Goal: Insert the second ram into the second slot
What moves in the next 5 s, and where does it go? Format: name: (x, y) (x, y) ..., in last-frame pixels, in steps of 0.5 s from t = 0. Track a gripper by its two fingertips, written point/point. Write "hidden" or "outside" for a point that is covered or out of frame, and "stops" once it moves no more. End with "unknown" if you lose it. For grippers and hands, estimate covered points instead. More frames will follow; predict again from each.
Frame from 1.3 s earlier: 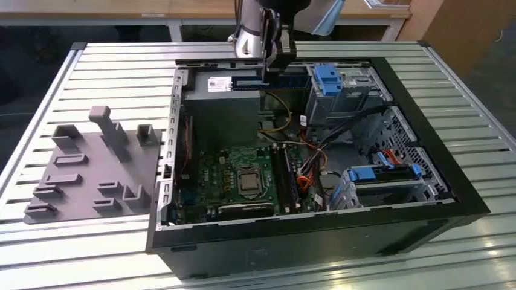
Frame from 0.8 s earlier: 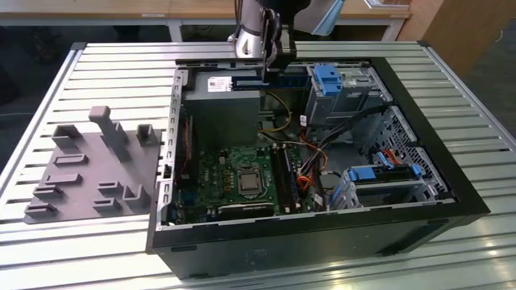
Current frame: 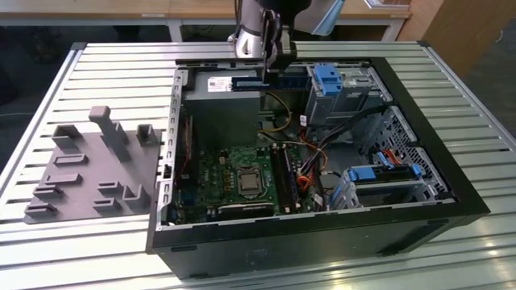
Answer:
blue RAM stick: (271, 84) (271, 85) (272, 87) (272, 88) (272, 90) (272, 91) (273, 91) (273, 92) stops
gripper: (270, 80)/(270, 80) (270, 82)/(271, 82) (271, 83)/(271, 84) (271, 85)/(271, 85) (271, 86)/(271, 87) (272, 87)/(272, 88) (272, 88)/(272, 88) (272, 89)/(272, 89) stops

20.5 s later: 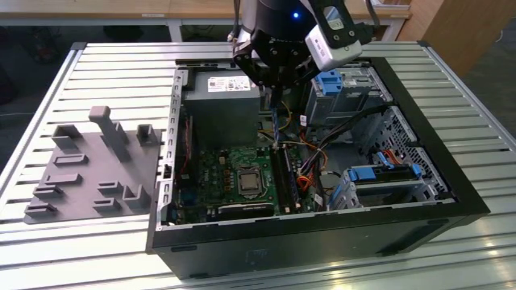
blue RAM stick: (276, 107) (276, 109) (276, 111) (276, 113) (276, 116) (276, 118) (276, 119) (276, 120) (276, 122) stops
gripper: (277, 104)/(276, 104) (277, 105)/(276, 105) (277, 106)/(276, 106) (276, 107)/(276, 107) (276, 109)/(275, 109) (276, 111)/(275, 111) (276, 112)/(275, 112) (276, 113)/(275, 113) stops

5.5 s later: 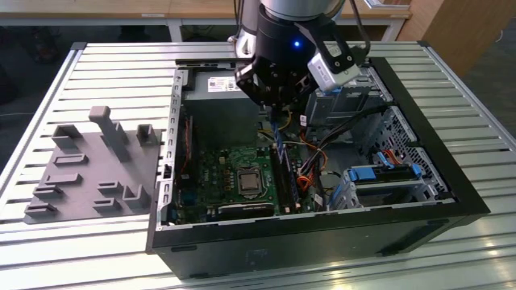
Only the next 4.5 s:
blue RAM stick: (276, 127) (276, 129) (275, 130) (275, 132) (275, 133) (274, 136) (274, 138) (274, 142) (274, 145) (274, 147)
gripper: (276, 119)/(275, 119) (276, 121)/(275, 121) (275, 123)/(275, 123) (275, 124)/(275, 124) (275, 125)/(274, 125) (275, 127)/(274, 127) (275, 129)/(274, 129) (274, 132)/(273, 132) (274, 135)/(273, 135) (274, 137)/(273, 137)

